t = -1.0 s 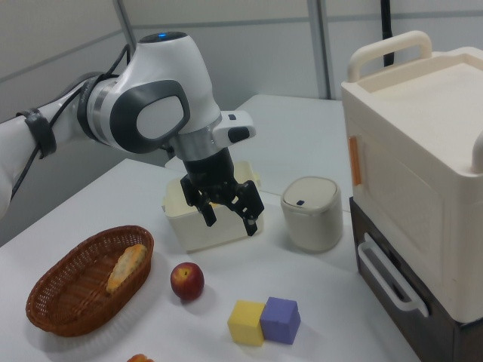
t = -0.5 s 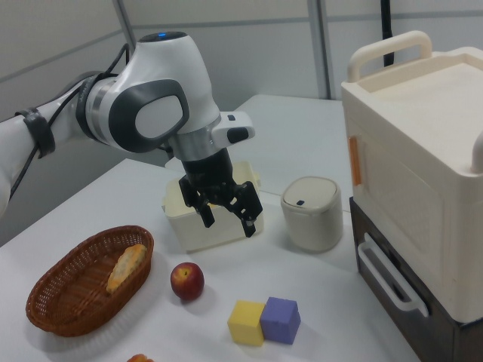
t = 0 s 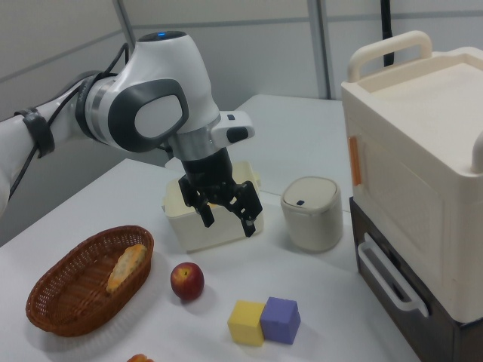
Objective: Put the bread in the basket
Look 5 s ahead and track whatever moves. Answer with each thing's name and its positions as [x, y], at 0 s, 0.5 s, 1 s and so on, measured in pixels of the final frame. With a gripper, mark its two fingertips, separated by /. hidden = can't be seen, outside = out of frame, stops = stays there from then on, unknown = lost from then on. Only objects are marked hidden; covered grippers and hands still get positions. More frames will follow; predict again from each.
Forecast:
black two-finger gripper: [209, 225]/[250, 235] [208, 226]/[249, 235] [207, 227]/[248, 237] [204, 230]/[246, 240] [202, 233]/[244, 242] [191, 242]/[234, 251] [160, 265]/[205, 273] [130, 289]/[176, 295] [125, 319]/[171, 322] [120, 349]/[166, 350] [124, 360]/[159, 360]

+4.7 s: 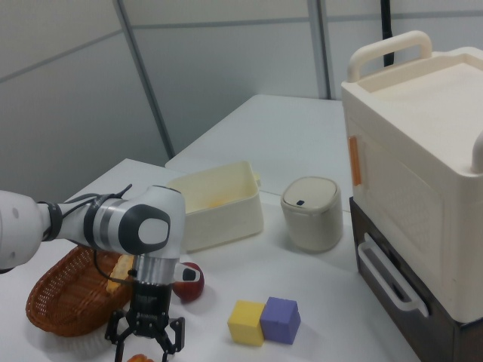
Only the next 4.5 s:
small toasted bread roll: [141, 360] [142, 360] [145, 355] [150, 346] [131, 316] [102, 283] [94, 293] [88, 299] stops
black two-finger gripper: [118, 360]/[164, 360] [129, 360]/[155, 360] [136, 351]/[150, 354] [140, 337]/[147, 341] [120, 304]/[124, 309] [93, 265]/[99, 270] [102, 236]/[122, 243] [123, 220]/[154, 228] [163, 224]/[197, 233] [203, 229]/[241, 239]

